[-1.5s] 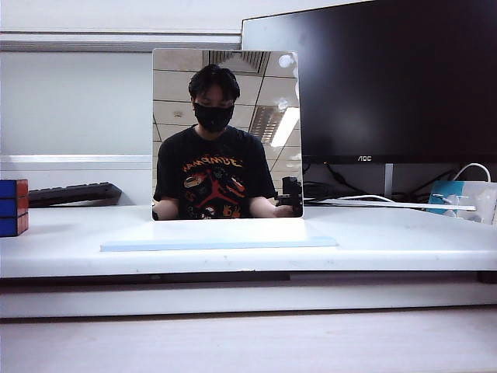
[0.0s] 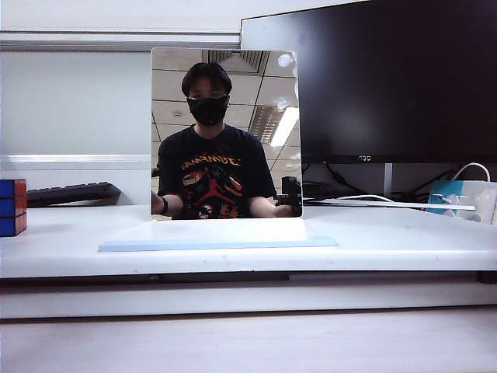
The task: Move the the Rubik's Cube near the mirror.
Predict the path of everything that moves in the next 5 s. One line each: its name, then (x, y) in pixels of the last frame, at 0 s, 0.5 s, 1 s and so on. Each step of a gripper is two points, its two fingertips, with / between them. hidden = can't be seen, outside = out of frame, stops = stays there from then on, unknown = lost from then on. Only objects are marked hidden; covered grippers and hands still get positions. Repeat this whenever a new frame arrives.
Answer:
Rubik's Cube: (6, 207) (6, 207) (6, 207) (3, 207) (35, 198) (103, 182) (158, 179) (203, 179) (202, 200) (208, 184) (214, 202)
robot's left gripper: outside outside outside/(54, 148) outside/(32, 191) (1, 199)/(49, 184) (100, 176)/(145, 155) (208, 134)/(255, 112) (185, 179)/(237, 165) (191, 207)/(243, 191) (195, 186)/(245, 171) (204, 206)/(255, 191)

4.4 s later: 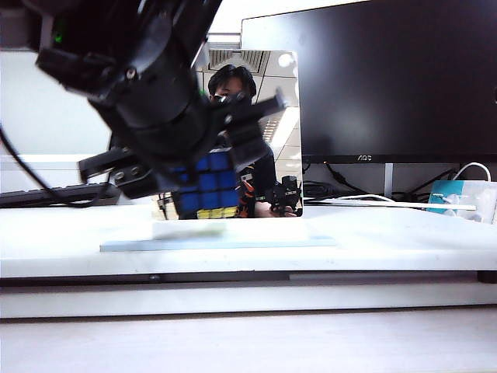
Rubik's Cube: (207, 181) (213, 199) (216, 205) stops
robot's left gripper: (198, 182)/(247, 165) (203, 206)/(254, 192) (196, 184)/(273, 167) (189, 34)/(199, 34) outside outside outside outside outside outside outside

